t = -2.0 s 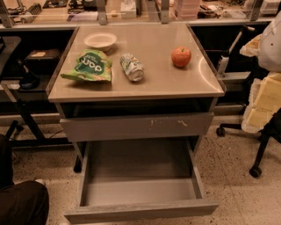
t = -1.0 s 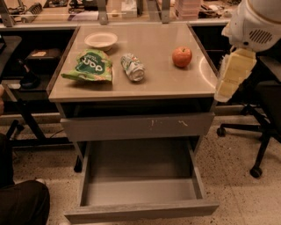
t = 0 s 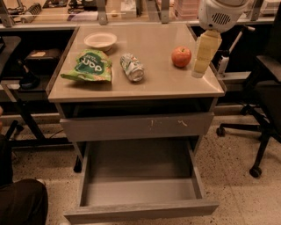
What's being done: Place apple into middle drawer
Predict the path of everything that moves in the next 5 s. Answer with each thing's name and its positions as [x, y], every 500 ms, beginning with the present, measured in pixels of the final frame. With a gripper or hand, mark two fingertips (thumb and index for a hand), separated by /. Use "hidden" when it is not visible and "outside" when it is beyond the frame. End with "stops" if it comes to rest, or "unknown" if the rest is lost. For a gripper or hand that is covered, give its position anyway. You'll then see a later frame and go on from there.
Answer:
robot gripper with yellow fingers: [197, 76]/[201, 21] [191, 70]/[194, 23] [186, 66]/[190, 25] [183, 63]/[186, 28] [180, 63]/[183, 32] [177, 65]/[180, 37] [176, 67]/[179, 40] [176, 73]/[180, 44] [176, 78]/[180, 49] [177, 76]/[180, 52] [178, 69]/[180, 56]
human hand: [1, 109]/[1, 124] [12, 100]/[13, 110] [15, 100]/[17, 107] [15, 104]/[16, 110] [20, 101]/[22, 107] [23, 101]/[24, 108] [25, 102]/[25, 109] [20, 105]/[30, 108] [15, 109]/[34, 108] [11, 109]/[31, 109] [9, 112]/[29, 112]

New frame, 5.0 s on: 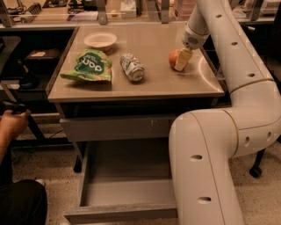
red apple: [179, 59] [178, 60] [178, 60] [185, 54] [192, 49] [200, 45] [207, 44] [218, 43] [221, 48] [212, 78] [206, 96]
robot gripper with yellow fingers: [178, 69]/[180, 56] [178, 69]/[179, 56] [178, 69]/[179, 57] [185, 64]/[186, 50] [192, 58]/[193, 44] [199, 55]/[199, 40] [205, 56]/[206, 39] [216, 56]/[217, 36] [219, 62]/[220, 41] [209, 91]/[211, 71] [203, 109]/[205, 90]

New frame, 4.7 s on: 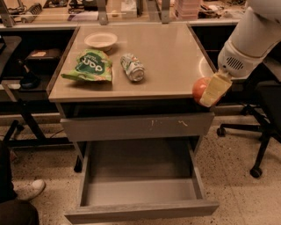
red apple: [206, 92] [206, 99] [200, 112] [193, 126] [189, 134] [177, 152] [171, 161] [165, 167] [160, 169] [157, 171] [149, 174]
robot gripper with yellow fingers: [204, 104]/[205, 85] [203, 111]/[204, 92] [196, 123]/[198, 106] [188, 135]/[190, 121] [184, 143]/[186, 129] [171, 160]/[174, 147] [165, 169]/[167, 157] [158, 173]/[161, 163] [153, 174]/[156, 165] [150, 175]/[153, 167] [141, 178]/[145, 171]

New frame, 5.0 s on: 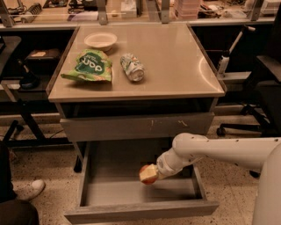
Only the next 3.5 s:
red apple: [149, 174] [145, 175] stops
robot gripper with yellow fingers: [141, 178]/[145, 171] [138, 178]/[142, 172] [135, 177]/[139, 172] [134, 176]/[139, 172] [134, 176]/[139, 173] [134, 176]/[139, 173] [134, 176]/[140, 174] [131, 175]/[147, 176]

